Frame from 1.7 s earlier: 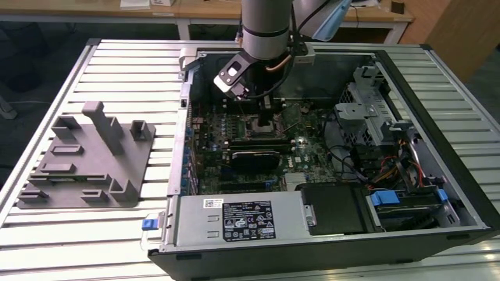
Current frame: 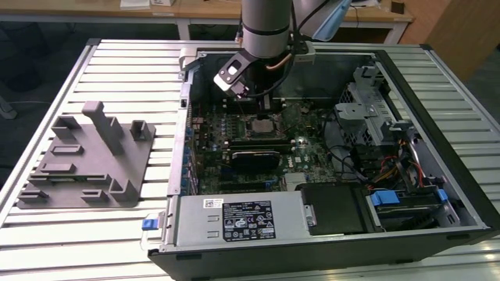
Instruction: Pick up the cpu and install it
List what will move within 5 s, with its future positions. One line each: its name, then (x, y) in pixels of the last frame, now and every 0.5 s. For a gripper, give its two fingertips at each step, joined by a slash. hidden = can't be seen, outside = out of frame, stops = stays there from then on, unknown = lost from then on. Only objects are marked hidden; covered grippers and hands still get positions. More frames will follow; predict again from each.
gripper: (262, 118)/(262, 118) (262, 118)/(262, 117) (262, 117)/(262, 117) (262, 115)/(262, 115) (263, 112)/(263, 112) (263, 109)/(263, 108) (263, 106)/(263, 106) (263, 106)/(263, 105) (266, 106)/(266, 105) (273, 106)/(273, 105) (282, 105)/(282, 105)

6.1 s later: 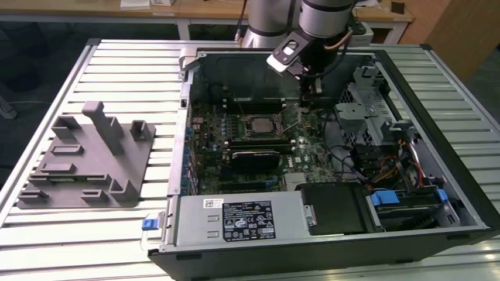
metal CPU socket retention plate: (290, 119) (290, 119) (290, 119) (290, 119) (290, 119) (290, 119) (289, 118) (287, 116) (282, 115) (277, 115) (272, 116)
gripper: (304, 105)/(304, 105) (307, 106)/(307, 106) (308, 108)/(308, 107) (308, 109)/(308, 109) (307, 112)/(307, 111) (306, 113)/(306, 113) (303, 113)/(303, 113) (298, 113)/(298, 113) (293, 113)/(293, 113) (288, 113)/(288, 113) (286, 113)/(286, 113)

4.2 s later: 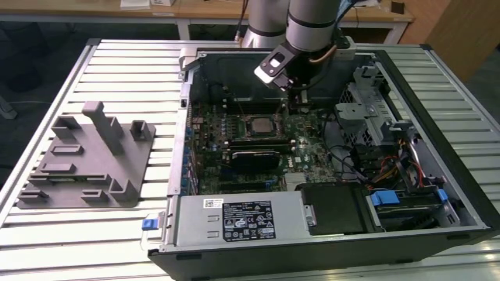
metal CPU socket retention plate: (280, 114) (275, 115) (270, 116) (266, 120) (263, 125) stops
gripper: (291, 113)/(291, 113) (287, 113)/(287, 113) (286, 113)/(286, 113) (286, 113)/(286, 113) (283, 113)/(283, 113) (282, 113)/(282, 113) (280, 114)/(280, 113) (275, 115)/(275, 114) (272, 118)/(272, 117) stops

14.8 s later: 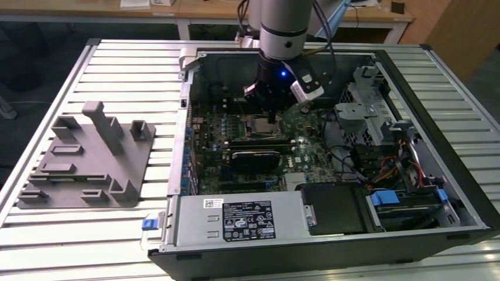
gripper: (270, 121)/(270, 121) (269, 122)/(269, 122) (265, 123)/(265, 123) (262, 123)/(262, 123) (261, 123)/(261, 123) (258, 124)/(258, 124) (253, 125)/(253, 125) stops

